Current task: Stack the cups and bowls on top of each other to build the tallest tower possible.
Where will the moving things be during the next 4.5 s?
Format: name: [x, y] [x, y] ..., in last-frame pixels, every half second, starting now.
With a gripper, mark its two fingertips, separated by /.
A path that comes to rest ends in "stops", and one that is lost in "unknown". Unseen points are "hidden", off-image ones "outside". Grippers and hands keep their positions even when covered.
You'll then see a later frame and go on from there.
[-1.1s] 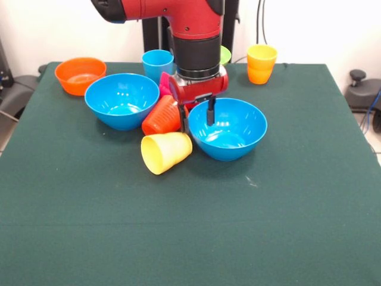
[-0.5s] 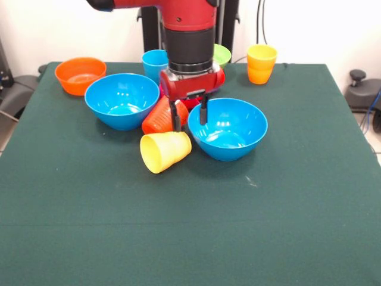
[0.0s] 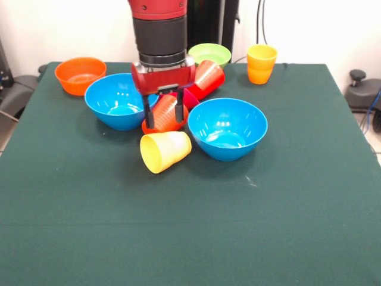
gripper: [177, 123]/[156, 127] [186, 131]/[165, 137] [200, 134]/[181, 142] [197, 133]/[179, 142] [194, 136]/[175, 145] [188, 138]/[169, 147] [184, 142]/[165, 151] [182, 143]/[164, 152] [178, 140]/[159, 150] [173, 139]/[155, 149]

